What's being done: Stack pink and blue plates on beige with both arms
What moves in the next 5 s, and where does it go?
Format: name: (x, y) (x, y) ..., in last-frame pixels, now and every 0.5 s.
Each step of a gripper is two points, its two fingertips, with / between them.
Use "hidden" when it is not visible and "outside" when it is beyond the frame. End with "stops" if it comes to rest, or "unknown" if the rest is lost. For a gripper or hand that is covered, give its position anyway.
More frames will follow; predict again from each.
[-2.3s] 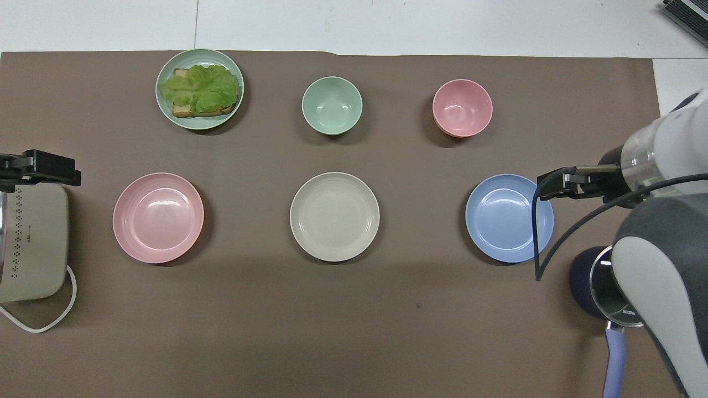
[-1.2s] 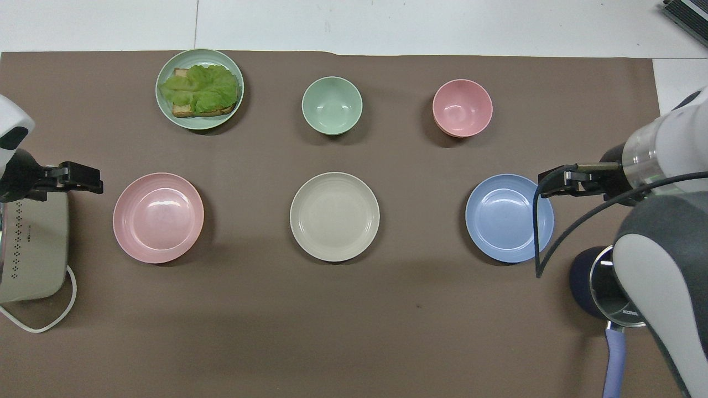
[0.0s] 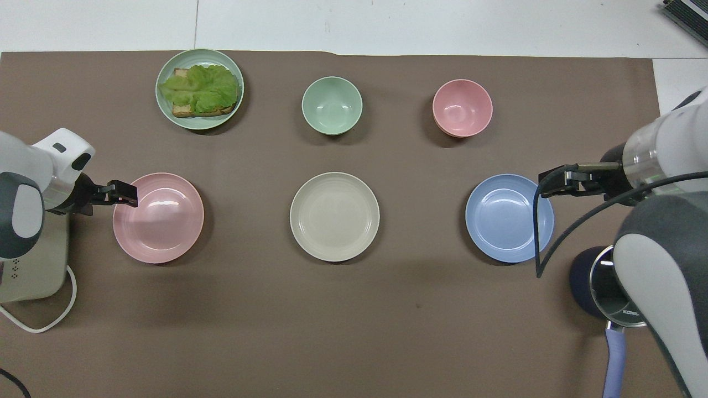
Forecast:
pink plate: (158, 218) (158, 218) (164, 224) (161, 218) (201, 216) (265, 218) (328, 220) (336, 217) stops
robot's left gripper: (137, 216)/(97, 225) (133, 230)/(105, 236) (120, 234)/(117, 235) (106, 226)/(103, 227) (160, 222)/(158, 223) (237, 228)/(234, 229) (292, 232)/(290, 233) (304, 222)/(275, 231) (240, 194)/(200, 204) (158, 182)/(115, 187) (108, 170)/(55, 171)
robot's right gripper: (606, 193)/(548, 190) (610, 193)/(552, 190) (610, 193)/(552, 190) (610, 193)/(552, 190) (610, 193)/(552, 190) (613, 193)/(555, 190) (615, 192)/(558, 189) (615, 192)/(558, 189) (612, 186)/(557, 184) (578, 197)/(535, 197) (568, 203)/(531, 204)

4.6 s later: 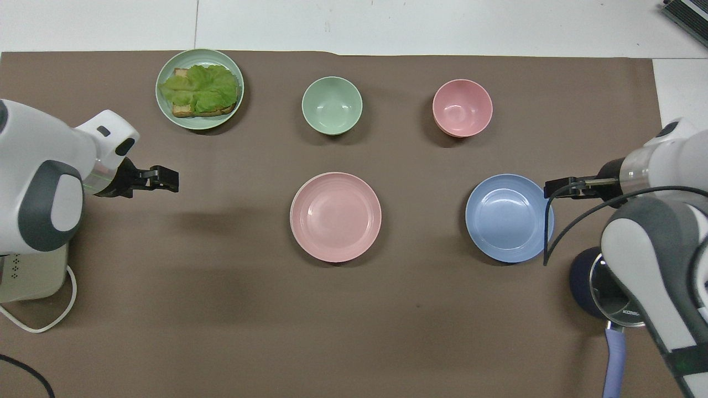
blue plate: (509, 218) (509, 218) (509, 218) (509, 218) (503, 216) (450, 213) (381, 213) (331, 211) (334, 213) stops
robot's left gripper: (138, 180)/(92, 183) (101, 168)/(46, 168) (74, 166)/(12, 166) stops
robot's right gripper: (568, 201)/(528, 203) (565, 205)/(529, 206) (561, 209)/(529, 211) (544, 211)/(539, 211) (542, 211)/(541, 211) (496, 202)/(494, 203) (406, 212)/(404, 212) (377, 202)/(375, 202) (380, 206)/(378, 206) (390, 208)/(377, 210) (404, 203)/(370, 205)

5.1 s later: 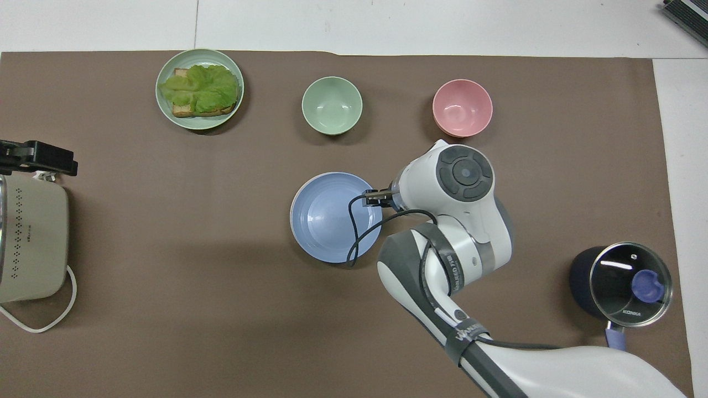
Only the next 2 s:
robot's right gripper: (409, 199)/(375, 200) (496, 175)/(453, 167) (566, 178)/(516, 169) (626, 182)/(566, 175) (641, 186)/(581, 180)

